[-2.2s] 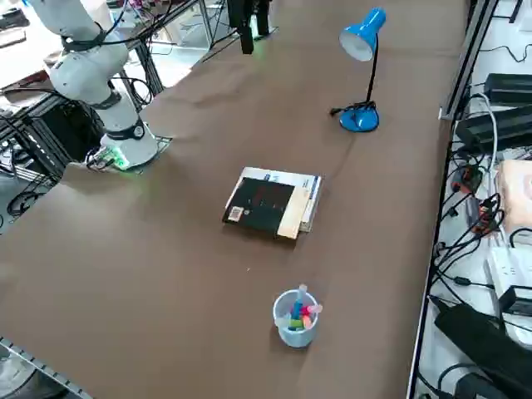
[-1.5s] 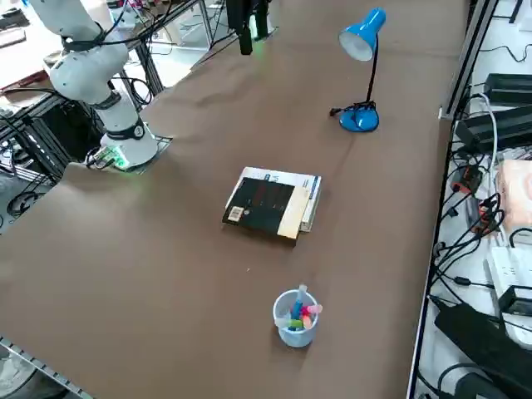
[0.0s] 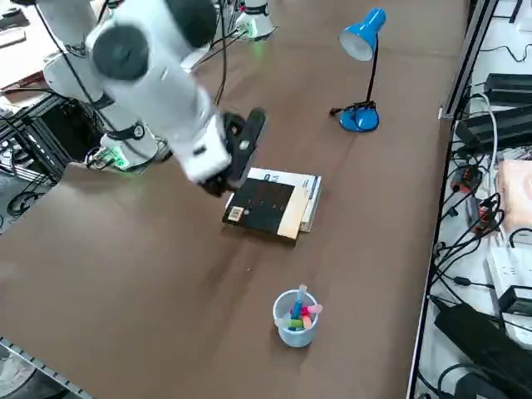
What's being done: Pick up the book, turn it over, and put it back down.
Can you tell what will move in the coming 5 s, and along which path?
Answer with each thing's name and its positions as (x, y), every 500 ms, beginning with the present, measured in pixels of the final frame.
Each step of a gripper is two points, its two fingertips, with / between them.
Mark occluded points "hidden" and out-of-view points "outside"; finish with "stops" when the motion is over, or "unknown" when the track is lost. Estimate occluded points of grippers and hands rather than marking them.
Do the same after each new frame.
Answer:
gripper: (233, 190)/(248, 153) (233, 219)/(238, 183) (233, 246)/(233, 214) (239, 252)/(238, 222) (244, 251)/(246, 224) (250, 246)/(253, 220) (255, 241)/(257, 216) (262, 234)/(263, 209) (263, 229)/(263, 205) (263, 224)/(262, 205) (262, 217)/(261, 207)

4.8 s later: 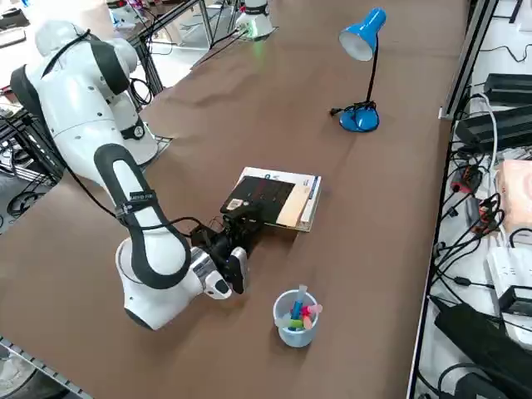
black book with beige band: (267, 202) (264, 202) (261, 201) (259, 200) (256, 196) (253, 191) (252, 187) (254, 183) (256, 179) (265, 167) (277, 153)
gripper: (262, 220)/(261, 206) (261, 212)/(261, 210) (260, 210)/(260, 208) (255, 210)/(255, 207) (256, 204)/(256, 201) (253, 197)/(254, 194) (257, 182)/(258, 179) (262, 174)/(263, 171) (270, 163)/(271, 161) (287, 141)/(287, 141) (293, 128)/(293, 129)

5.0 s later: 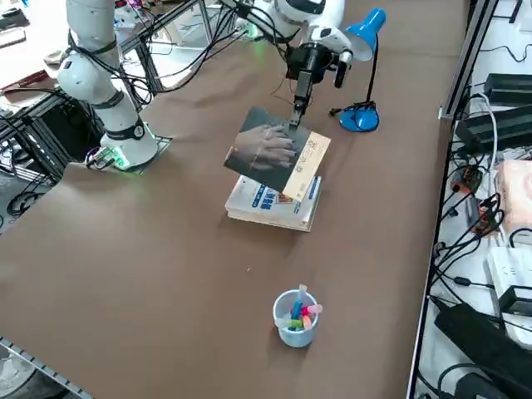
black book with beige band: (277, 153) (273, 162) (273, 172) (275, 180) (277, 182) (276, 184) (276, 185) stops
gripper: (293, 128)/(293, 129) (287, 137)/(287, 138) (284, 147)/(284, 149) (285, 155)/(285, 156) (287, 157)/(287, 158) (287, 161)/(288, 162) (286, 161)/(286, 162) (284, 163)/(284, 165) stops

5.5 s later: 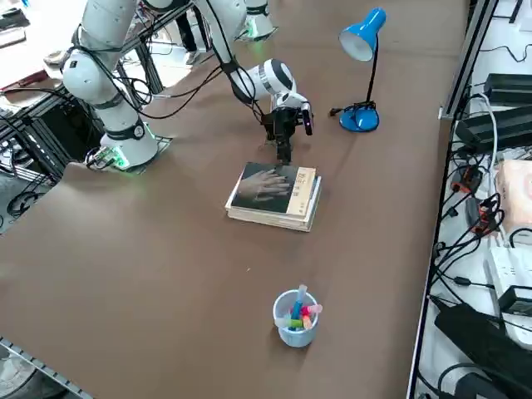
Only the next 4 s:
gripper: (281, 159)/(285, 171) (282, 149)/(289, 167) (281, 147)/(290, 163) (287, 123)/(297, 134) (289, 97)/(300, 97) (284, 86)/(296, 75) (276, 61)/(291, 45) (250, 47)/(268, 30) (232, 40)/(252, 22)

